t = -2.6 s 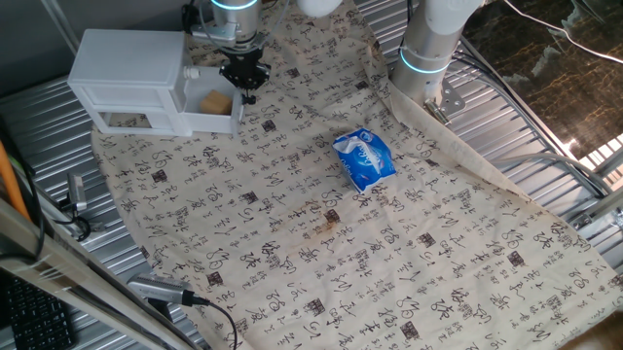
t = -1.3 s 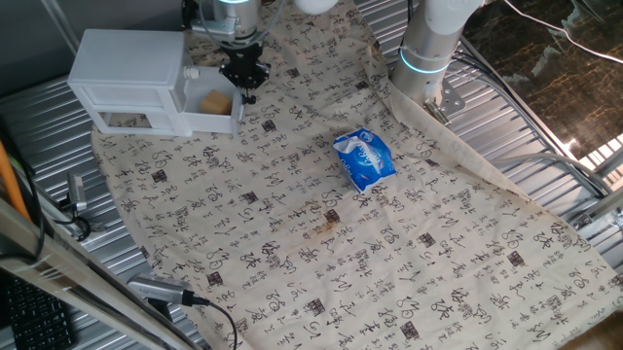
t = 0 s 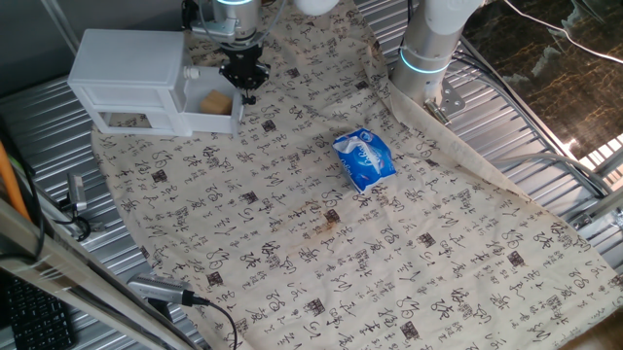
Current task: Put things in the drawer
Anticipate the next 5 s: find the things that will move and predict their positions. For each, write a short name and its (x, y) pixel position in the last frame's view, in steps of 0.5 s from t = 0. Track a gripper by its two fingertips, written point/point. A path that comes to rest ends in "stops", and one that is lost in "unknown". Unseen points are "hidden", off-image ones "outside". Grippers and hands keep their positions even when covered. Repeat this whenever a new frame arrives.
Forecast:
gripper: (248, 95)/(248, 95) (247, 96)/(247, 96) (246, 97)/(246, 97) (245, 97)/(245, 97) (244, 96)/(244, 96) (241, 95)/(241, 95) (241, 95)/(241, 95) (241, 93)/(241, 93) (238, 92)/(238, 92) stops

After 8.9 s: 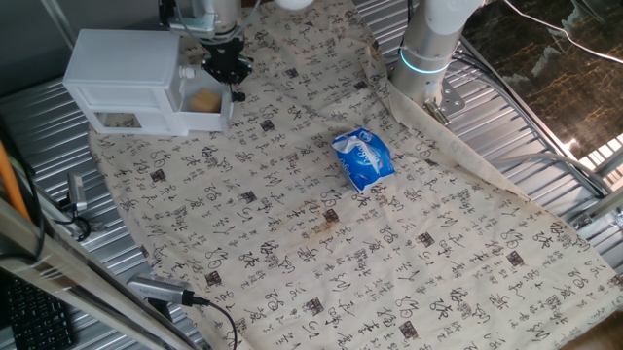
white plastic drawer with black knob: (182, 97) (182, 97) (182, 97) (182, 97) (181, 97) (178, 97) (174, 97) (170, 97) (167, 96) (162, 96) (158, 95)
tan block: (205, 101) (205, 101) (205, 101) (205, 101) (205, 101) (202, 101) (198, 100) (194, 100) (191, 99) (187, 99) (182, 98)
gripper: (232, 89)/(232, 89) (232, 97)/(232, 97) (233, 102)/(233, 102) (232, 104)/(232, 104) (231, 103)/(231, 103) (226, 103)/(226, 103) (224, 101)/(224, 101) (218, 99)/(218, 99) (215, 99)/(215, 99) (209, 99)/(209, 99) (204, 96)/(204, 96)

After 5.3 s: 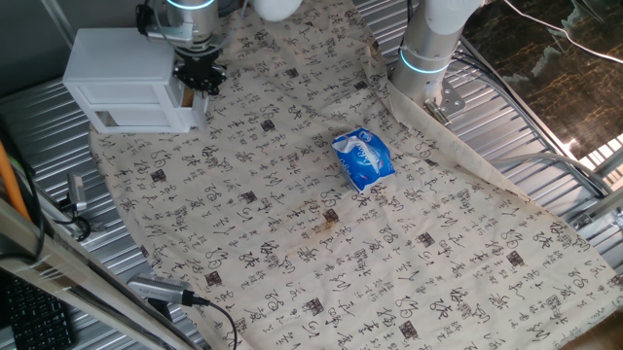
gripper: (204, 97)/(204, 97) (203, 97)/(203, 97) (203, 95)/(203, 95) (202, 96)/(202, 96) (200, 96)/(200, 96) (201, 95)/(201, 95) (204, 100)/(204, 100) (209, 107)/(209, 107) stops

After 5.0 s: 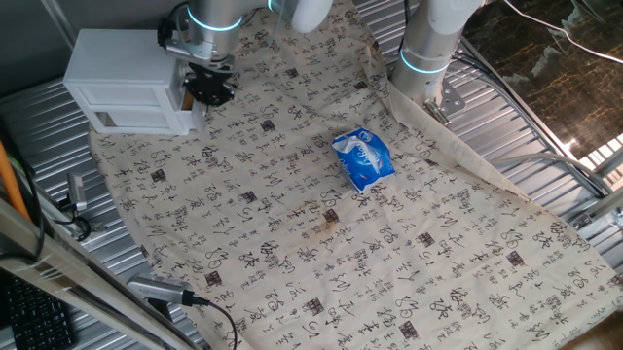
gripper: (208, 110)/(208, 110) (203, 109)/(203, 109) (201, 108)/(201, 108) (196, 107)/(196, 107) (192, 108)/(192, 108) stops

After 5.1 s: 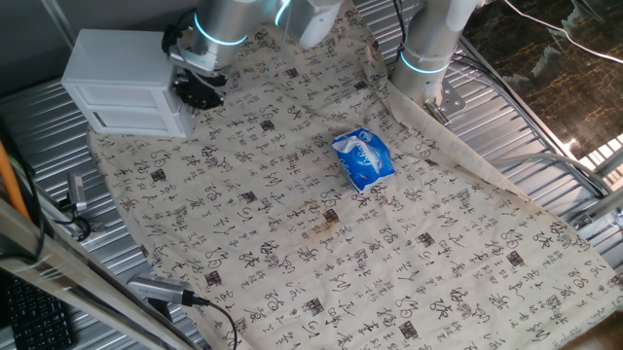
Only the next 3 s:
gripper: (194, 111)/(194, 111) (200, 111)/(200, 111) (204, 107)/(204, 107) (209, 112)/(209, 112) (216, 121)/(216, 121) (225, 125)/(225, 125) (231, 123)/(231, 123)

